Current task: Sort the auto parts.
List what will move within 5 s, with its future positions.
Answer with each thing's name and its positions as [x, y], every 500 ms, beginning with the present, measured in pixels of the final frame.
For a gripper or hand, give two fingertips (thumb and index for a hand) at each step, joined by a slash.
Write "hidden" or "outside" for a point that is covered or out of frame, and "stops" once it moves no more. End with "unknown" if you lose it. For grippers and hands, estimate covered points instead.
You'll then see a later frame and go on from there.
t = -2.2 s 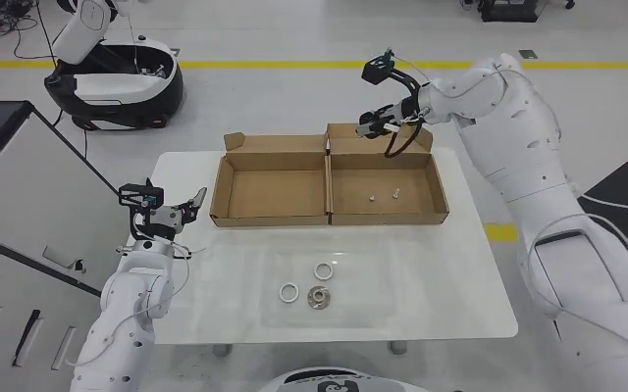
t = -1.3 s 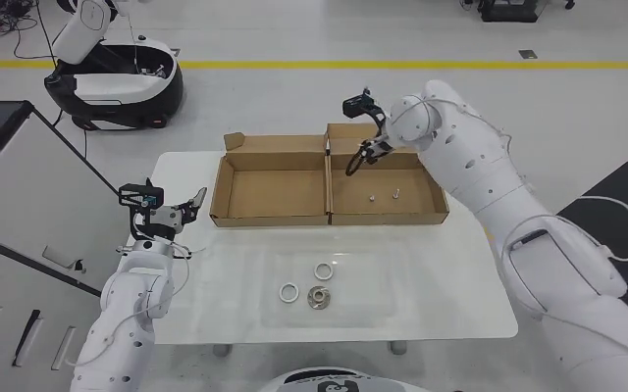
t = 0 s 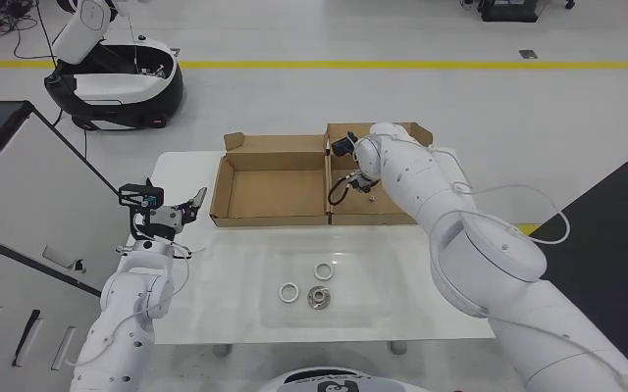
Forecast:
robot's right gripper: [362, 187]/[362, 187] [359, 194]/[359, 194] [358, 199]/[361, 197] [354, 196]/[366, 189] [334, 175]/[375, 157] [322, 154]/[357, 137] [318, 152]/[342, 132] [322, 166]/[338, 140] [359, 180]/[366, 151] [388, 193]/[386, 163] [393, 200]/[389, 168]

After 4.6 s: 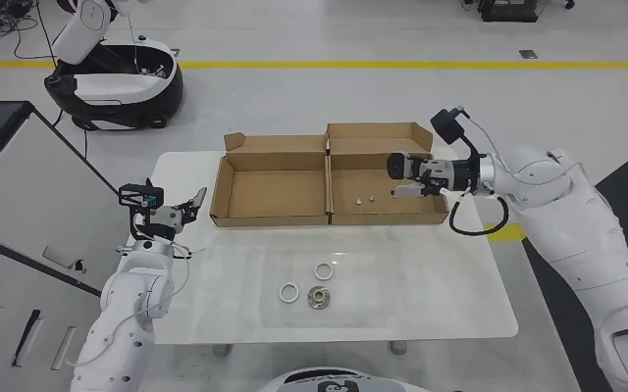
robot's left gripper: [144, 183]/[207, 191] [144, 183]/[207, 191] [147, 177]/[212, 189] [194, 177]/[248, 218] [225, 171]/[267, 222] [273, 189]/[294, 250] [302, 213]/[308, 278] [306, 230]/[307, 295] [306, 227]/[308, 293] [318, 233]/[316, 298] [325, 242]/[322, 290]

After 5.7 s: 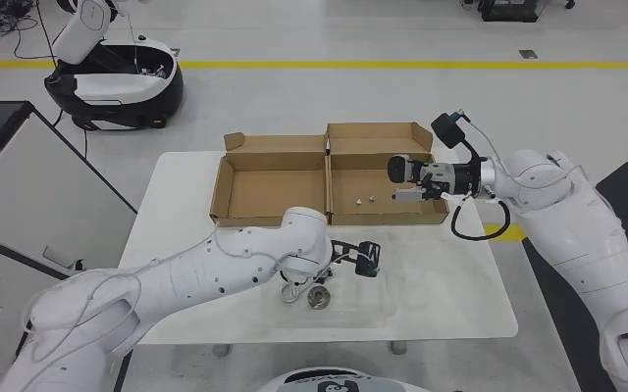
white ring: [324, 271] [325, 272] [325, 272] [326, 272] [326, 272] [326, 273] [327, 273] [327, 273] [327, 271] [325, 268] [318, 260]
robot's left gripper: [330, 257]/[326, 276] [330, 255]/[326, 276] [330, 255]/[326, 277] [329, 256]/[326, 278] [329, 258]/[326, 277] [329, 256]/[326, 274] [329, 258]/[327, 275] [328, 258]/[326, 274] [328, 266]/[327, 268] [328, 261]/[327, 261] [318, 252]/[318, 253]

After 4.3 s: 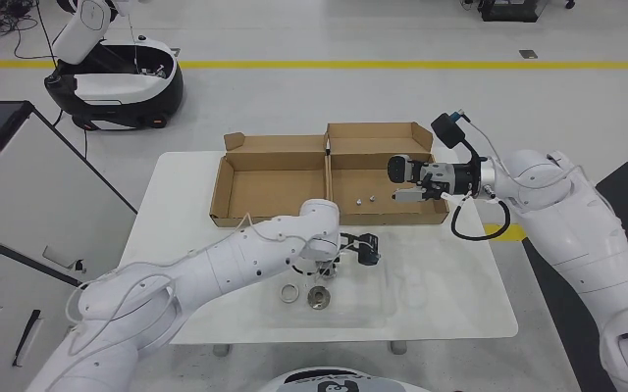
white ring: [327, 269] [322, 265] [311, 252] [302, 249] [299, 240] [281, 212] [240, 189] [206, 196] [183, 193] [157, 182] [152, 178]
robot's left gripper: [328, 264]/[328, 264] [322, 256]/[322, 257] [313, 243]/[313, 244] [303, 235]/[303, 236] [304, 231]/[304, 232] [299, 200]/[299, 201] [254, 171]/[254, 172] [220, 166]/[219, 167] [218, 183]/[218, 184] [165, 161]/[164, 163] [164, 160]/[163, 161]

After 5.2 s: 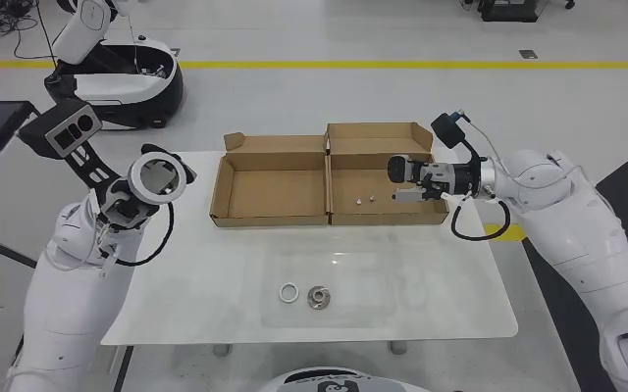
white ring: [157, 177] [129, 171] [120, 169] [164, 157] [241, 142] [296, 143] [304, 159] [300, 173] [296, 186] [295, 193] [290, 189]
robot's left gripper: [175, 160]/[174, 162] [148, 152]/[146, 153] [139, 150]/[138, 151] [170, 148]/[169, 150] [252, 119]/[252, 120] [298, 141]/[298, 142] [304, 156]/[305, 156] [292, 171]/[293, 171] [292, 185]/[292, 185] [287, 185]/[295, 192] [275, 153]/[306, 185]

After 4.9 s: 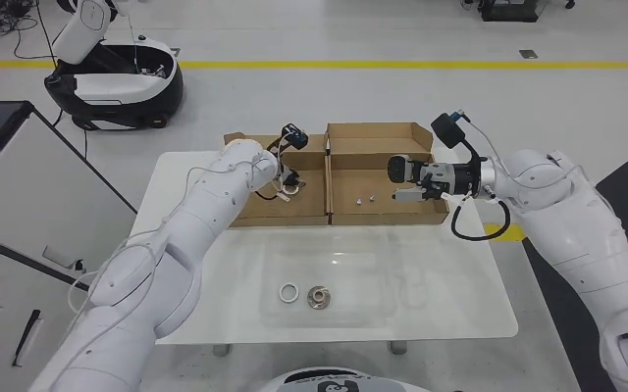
round metal flange: [319, 297] [319, 297] [319, 297] [319, 297] [319, 297] [319, 297] [319, 297] [319, 297] [319, 295] [320, 286] [320, 283]
robot's left gripper: [273, 159]/[305, 187] [285, 149]/[305, 190] [288, 194]/[302, 246] [291, 201]/[304, 255] [304, 235]/[308, 296] [312, 249]/[312, 298] [315, 266]/[312, 308] [318, 272]/[315, 310] [319, 277]/[317, 308] [320, 264]/[320, 290] [320, 267]/[320, 294]

